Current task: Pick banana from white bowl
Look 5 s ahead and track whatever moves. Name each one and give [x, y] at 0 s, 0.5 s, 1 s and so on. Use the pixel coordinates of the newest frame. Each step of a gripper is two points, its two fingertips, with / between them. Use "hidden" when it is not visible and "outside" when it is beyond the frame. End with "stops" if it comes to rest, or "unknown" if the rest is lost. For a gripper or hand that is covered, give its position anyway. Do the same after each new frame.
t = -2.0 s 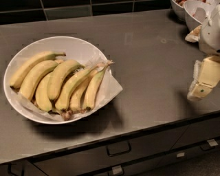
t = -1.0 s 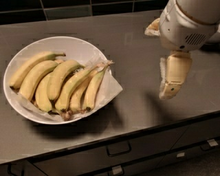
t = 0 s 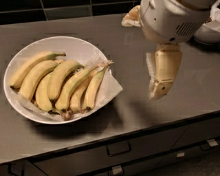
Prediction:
robot gripper: [123, 24]/[153, 98] [81, 23]/[118, 87] [40, 21]/[82, 76] [41, 25]/[82, 78] [47, 34]/[85, 83] [50, 38]/[85, 84] [51, 41]/[84, 84] [52, 44]/[82, 83] [51, 45]/[81, 83] [52, 48]/[81, 85] [52, 51]/[81, 86]

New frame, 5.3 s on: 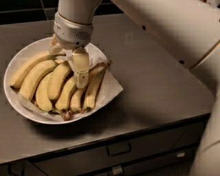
robot gripper: [53, 53]/[80, 87] [53, 55]/[80, 88] [55, 57]/[79, 87] [56, 59]/[78, 86] [55, 60]/[75, 84] [54, 60]/[73, 83] [54, 61]/[73, 82] [56, 62]/[74, 83] [57, 63]/[74, 83] [59, 63]/[75, 83] [60, 64]/[75, 83]

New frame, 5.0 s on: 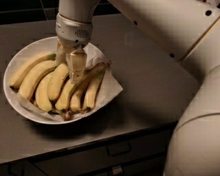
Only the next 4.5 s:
yellow banana: [60, 76] [60, 76] [60, 76] [60, 76] [60, 76] [60, 76] [59, 75] [57, 73] [55, 71] [54, 70]
robot gripper: [60, 64]/[75, 83] [57, 65]/[72, 82] [56, 66]/[69, 81] [56, 67]/[68, 81] [56, 68]/[67, 79] [57, 69]/[67, 80] [56, 68]/[66, 79] [55, 65]/[65, 77] [56, 63]/[65, 76] [56, 61]/[65, 74]

